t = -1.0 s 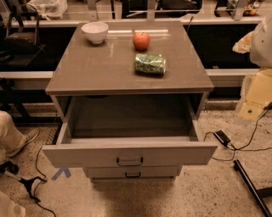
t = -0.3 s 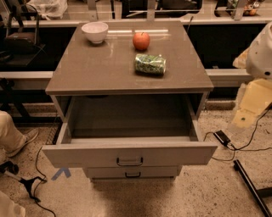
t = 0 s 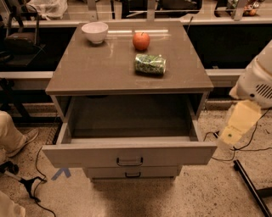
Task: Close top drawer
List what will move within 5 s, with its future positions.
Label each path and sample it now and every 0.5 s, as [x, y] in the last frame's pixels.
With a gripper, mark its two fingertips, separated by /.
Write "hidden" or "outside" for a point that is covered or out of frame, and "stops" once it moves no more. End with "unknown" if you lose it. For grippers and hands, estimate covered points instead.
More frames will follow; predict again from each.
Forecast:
grey drawer with black handle: [130, 130] [130, 130] [130, 130] [130, 130] [130, 130] [130, 130] [130, 130] [130, 127] [130, 120] [130, 117] [130, 111]
robot gripper: [223, 147]/[220, 141] [207, 164]/[204, 159] [193, 175]/[191, 170] [178, 184]/[176, 179] [170, 189]/[168, 184] [175, 188]/[173, 184] [179, 183]/[177, 178] [181, 176]/[179, 171] [181, 167]/[179, 162] [180, 156]/[178, 151] [179, 150]/[177, 146]

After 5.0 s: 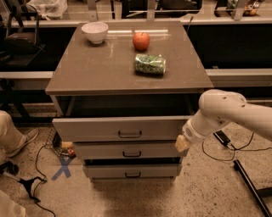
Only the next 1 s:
grey drawer with black handle: [130, 111] [130, 109] [130, 106]
robot gripper: [179, 150]/[177, 146] [174, 138]/[172, 134] [173, 133]/[171, 128]

